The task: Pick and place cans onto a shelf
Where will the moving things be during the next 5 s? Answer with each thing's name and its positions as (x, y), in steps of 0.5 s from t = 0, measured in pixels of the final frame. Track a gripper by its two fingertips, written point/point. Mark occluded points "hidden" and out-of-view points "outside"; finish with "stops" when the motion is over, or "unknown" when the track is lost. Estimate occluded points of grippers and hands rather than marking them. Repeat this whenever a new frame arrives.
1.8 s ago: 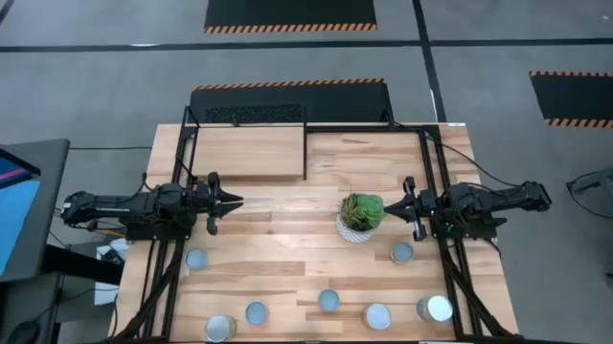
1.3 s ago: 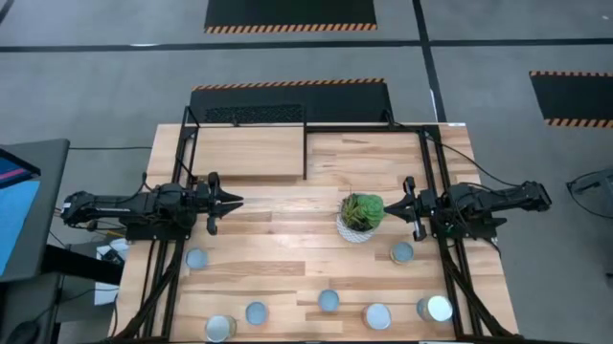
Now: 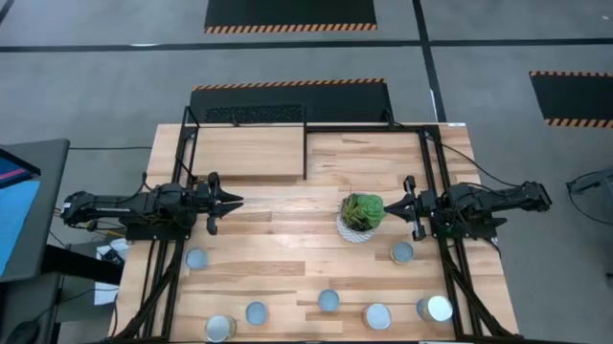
robot's left gripper: (244, 200)/(244, 204) (244, 200)/(244, 204) (233, 184)/(234, 189) (207, 167)/(209, 172) (231, 153)/(233, 159) (265, 174)/(266, 179) (257, 200)/(257, 204) (255, 201)/(255, 205) (252, 203)/(252, 207) (221, 230)/(223, 233) (218, 234)/(220, 237)
robot's right gripper: (385, 211)/(384, 208) (386, 209)/(386, 207) (399, 199)/(399, 196) (436, 179)/(437, 176) (467, 181)/(467, 178) (400, 201)/(399, 198) (371, 237)/(369, 234) (371, 254)/(370, 252) (367, 264)/(366, 262) (361, 269)/(360, 267) (363, 275)/(362, 273)

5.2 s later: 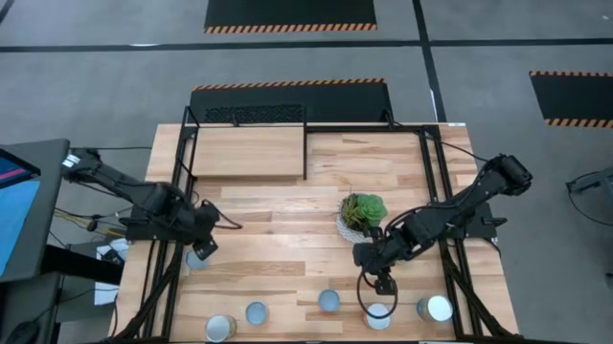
short silver can: (196, 259) hidden hidden hidden hidden hidden (270, 141) hidden hidden hidden hidden
robot's left gripper: (207, 244)/(211, 248) (209, 255)/(214, 260) (202, 263)/(206, 270) (197, 263)/(202, 269) (217, 251)/(217, 251) (269, 185)/(269, 185) (278, 140)/(278, 140) (280, 147)/(280, 147) (281, 147)/(281, 149) (276, 144)/(276, 147) (284, 140)/(285, 144)
robot's right gripper: (364, 275)/(363, 273) (364, 275)/(363, 272) (363, 275)/(363, 272) (363, 275)/(363, 272) (363, 275)/(363, 272) (364, 275)/(364, 272) (366, 274)/(366, 271) (369, 278)/(368, 275) (374, 286)/(374, 284) (376, 289)/(376, 286) (404, 271)/(404, 269)

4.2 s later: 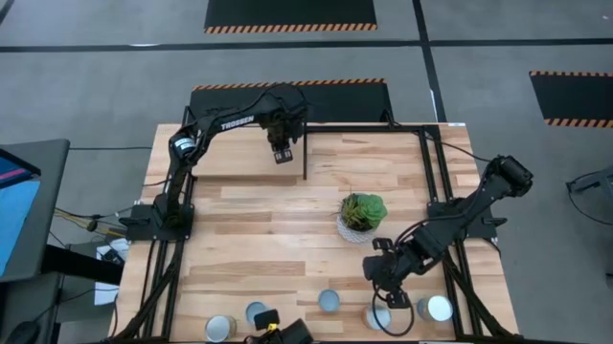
short can with yellow label: hidden hidden hidden hidden hidden (345, 266) (345, 266) (345, 266) (345, 266) (344, 265) (334, 259)
tall can with pale label: (435, 308) (435, 308) (435, 308) (435, 308) (435, 308) (435, 308) (435, 308) (435, 308) (425, 306) (387, 287) (354, 267)
robot's left gripper: (281, 147)/(281, 150) (281, 139)/(282, 142) (283, 148)/(283, 152) (254, 169)/(254, 172) (250, 174)/(250, 178) (250, 173)/(251, 176) (249, 173)/(250, 177) (254, 172)/(254, 175) stops
robot's right gripper: (376, 289)/(375, 286) (382, 288)/(382, 285) (402, 255)/(402, 252) (404, 255)/(405, 252) (380, 261)/(380, 261) (387, 265)/(387, 264) (444, 292)/(444, 292) (448, 309)/(449, 309) (428, 306)/(428, 306) (386, 282)/(386, 282) (354, 261)/(354, 261)

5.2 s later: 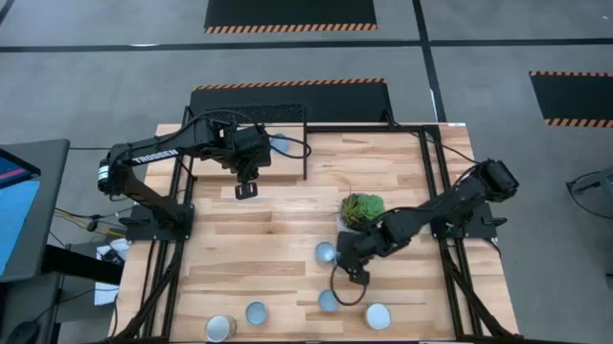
short can with yellow label: (325, 253) (314, 249) (312, 248) (312, 248) (312, 248) (312, 248) hidden (312, 248) stops
tall can with pale label: (345, 258) (333, 258) (332, 267) stops
robot's left gripper: (258, 170)/(258, 174) (257, 171)/(257, 174) (257, 171)/(258, 174) (257, 171)/(258, 174) (274, 181)/(274, 185) (309, 222)/(308, 226) (334, 259)/(333, 263) (327, 211)/(327, 214) (333, 207)/(333, 211) (338, 213)/(338, 216) (327, 208)/(328, 212)
robot's right gripper: (344, 257)/(344, 257) (330, 258)/(330, 257) (334, 277)/(334, 276) (325, 275)/(324, 274) (358, 266)/(358, 265) (409, 269)/(410, 268) (411, 263)/(411, 262) (398, 268)/(399, 267) (396, 272)/(396, 270) stops

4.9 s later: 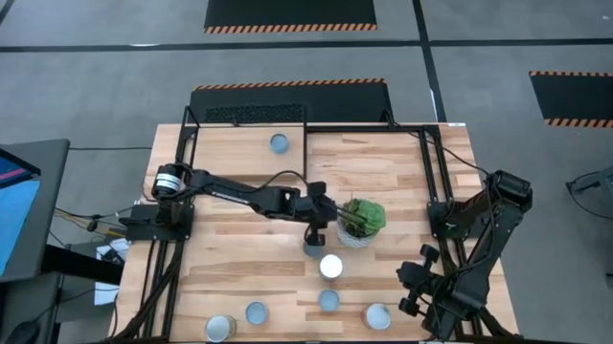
tall can with pale label: (330, 268) (330, 268) (332, 271) hidden hidden hidden (220, 221) stops
robot's left gripper: (333, 214)/(333, 217) (324, 244)/(323, 248) (335, 265)/(334, 266) (328, 273)/(328, 273) (293, 264)/(293, 264) (247, 223)/(247, 223) (329, 262)/(329, 262) (373, 302)/(373, 302) (383, 319)/(383, 319) (380, 320)/(380, 320) (375, 319)/(375, 319)
robot's right gripper: (396, 272)/(396, 271) (397, 274)/(397, 273) (396, 276)/(397, 275) (398, 278)/(398, 277) (398, 281)/(398, 280) (397, 284)/(398, 282) (397, 283)/(398, 282) (406, 283)/(407, 282) (426, 290)/(426, 289) (423, 296)/(423, 295) (412, 313)/(412, 312)

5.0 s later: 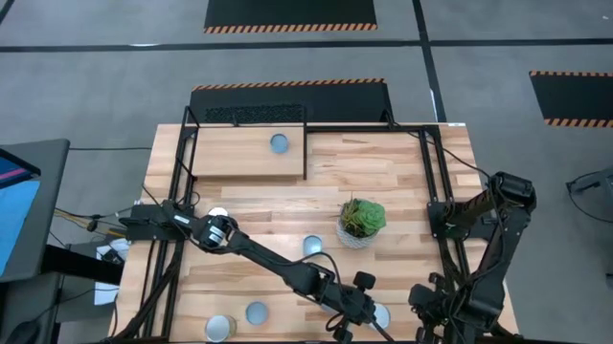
tall can with orange label: (376, 316) (375, 314) (374, 313) (366, 312) (354, 312) (338, 295) (318, 273) (298, 251) (280, 232) stops
short silver can: (329, 300) (329, 300) (329, 300) (329, 300) (329, 300) (314, 293) (302, 288) (298, 288) stops
robot's left gripper: (375, 319)/(375, 319) (372, 308)/(372, 308) (327, 272)/(327, 272) (291, 256)/(291, 256) (269, 254)/(269, 254) (264, 248)/(264, 248) (265, 248)/(265, 248) (265, 248)/(265, 248) (266, 247)/(266, 247) (236, 283)/(236, 283) outside
robot's right gripper: (412, 313)/(412, 312) (408, 314)/(408, 312) (402, 316)/(402, 315) (376, 315)/(376, 315) (377, 330)/(377, 329) (354, 316)/(354, 315) (344, 307)/(344, 306) (314, 275)/(314, 275) (326, 300)/(326, 299) (371, 314)/(371, 313) (364, 301)/(364, 301)

